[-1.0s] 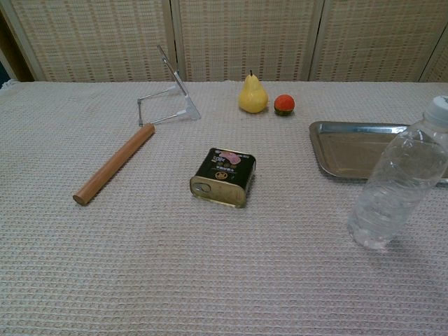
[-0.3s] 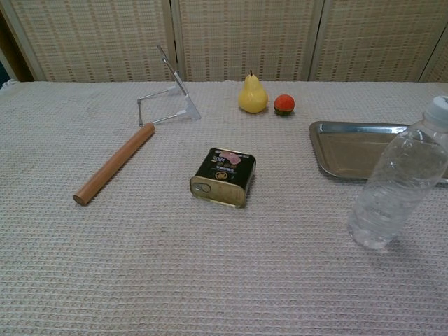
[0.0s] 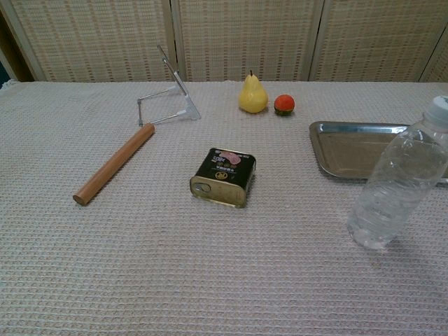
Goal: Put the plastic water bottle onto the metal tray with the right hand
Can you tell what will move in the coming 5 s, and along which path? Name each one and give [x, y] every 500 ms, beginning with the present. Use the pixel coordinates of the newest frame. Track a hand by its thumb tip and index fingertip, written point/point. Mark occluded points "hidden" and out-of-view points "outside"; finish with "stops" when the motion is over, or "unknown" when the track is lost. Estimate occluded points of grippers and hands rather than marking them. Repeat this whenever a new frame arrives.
clear plastic water bottle: [400, 178] [400, 178] [394, 174] [387, 169] [389, 139] [410, 65] [380, 70] [377, 50] [412, 60] [403, 80] [389, 56]
black five-fingered robot hand: outside [447, 197]/[398, 135] [403, 195]/[363, 132] [383, 193]/[346, 152] [376, 165]/[349, 141] [391, 93]/[379, 61] [371, 73]/[358, 52] [394, 24]/[378, 21] [393, 85]/[385, 55] [383, 106]/[372, 78] [384, 54]/[376, 34]

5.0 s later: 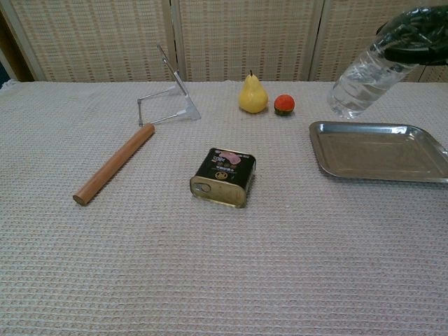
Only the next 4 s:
clear plastic water bottle: [389, 56] [398, 64] [392, 68] [380, 42] [414, 81] [413, 106] [407, 108] [405, 105] [405, 105]
black five-fingered robot hand: [384, 54]/[376, 34] [388, 67]/[382, 48] [379, 76]/[374, 58] [377, 39]/[370, 19] [404, 85]/[399, 68] [405, 106]/[401, 92] [402, 114]/[404, 81] [414, 113]/[419, 68] outside

